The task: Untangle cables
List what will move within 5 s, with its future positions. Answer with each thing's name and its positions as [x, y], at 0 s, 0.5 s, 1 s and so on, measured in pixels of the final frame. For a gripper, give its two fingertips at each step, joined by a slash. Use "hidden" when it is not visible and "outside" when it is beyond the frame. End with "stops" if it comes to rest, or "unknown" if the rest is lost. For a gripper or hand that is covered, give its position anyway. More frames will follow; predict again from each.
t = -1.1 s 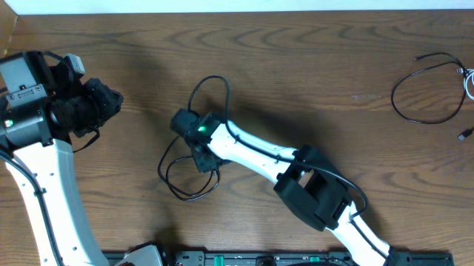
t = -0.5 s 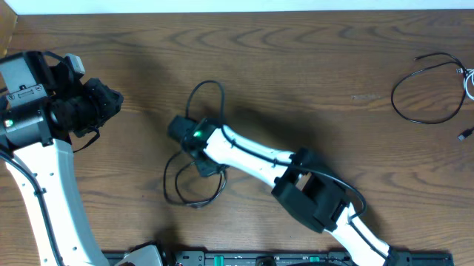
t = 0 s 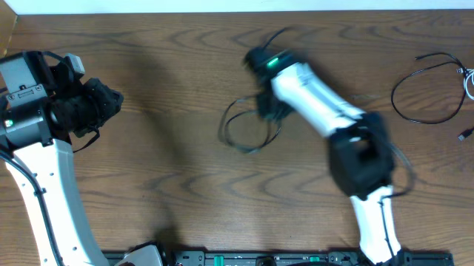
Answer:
coiled black cable: [250, 126] [382, 108] [470, 107] [469, 142] hidden hidden hidden hidden [469, 151] stops
robot's left gripper: [115, 103]/[121, 98] [114, 103]/[122, 97] [160, 91]/[169, 87] [203, 91]/[226, 88] [198, 93]/[233, 87] [198, 93]/[233, 87] [198, 93]/[233, 87] [198, 92]/[233, 87] [199, 93]/[233, 87] [198, 93]/[233, 87] [181, 92]/[218, 87]
robot's right gripper: [282, 109]/[282, 109] outside outside [444, 66]/[472, 90] [398, 62]/[448, 66] [437, 100]/outside [412, 75]/outside [361, 129]/[413, 118] [345, 151]/[387, 144] stops

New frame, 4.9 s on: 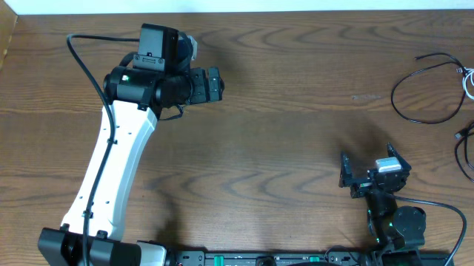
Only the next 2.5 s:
robot's left gripper: [186, 91]/[222, 86] [154, 88]/[196, 96] [156, 137]/[194, 146] [154, 148]/[192, 155] stops

